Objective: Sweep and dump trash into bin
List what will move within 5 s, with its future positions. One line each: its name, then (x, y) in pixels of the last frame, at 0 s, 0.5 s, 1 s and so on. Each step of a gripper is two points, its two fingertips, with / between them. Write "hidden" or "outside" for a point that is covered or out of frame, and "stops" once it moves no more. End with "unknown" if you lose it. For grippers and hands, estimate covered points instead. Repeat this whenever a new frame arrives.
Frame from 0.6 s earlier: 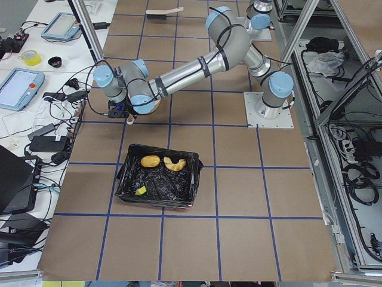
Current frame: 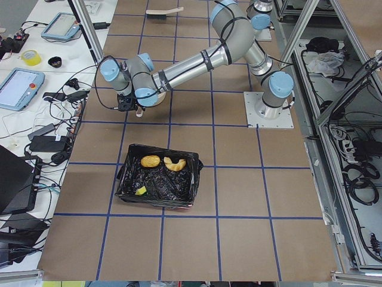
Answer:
black robot gripper: (138, 109)/(143, 110) (141, 110)/(146, 111) (144, 111)/(149, 112) (144, 111)/(149, 112) (144, 112)/(149, 112) (142, 112)/(150, 112) (139, 111)/(150, 112) (130, 109)/(145, 111) (121, 107)/(140, 110) (121, 90)/(135, 99) (124, 75)/(132, 87)

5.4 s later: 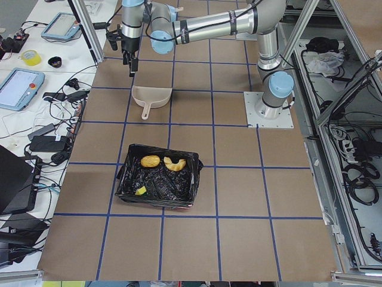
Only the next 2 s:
black robot gripper: (125, 65)/(132, 77) (137, 56)/(139, 67) (148, 54)/(149, 64) (159, 52)/(160, 62) (169, 51)/(170, 61)

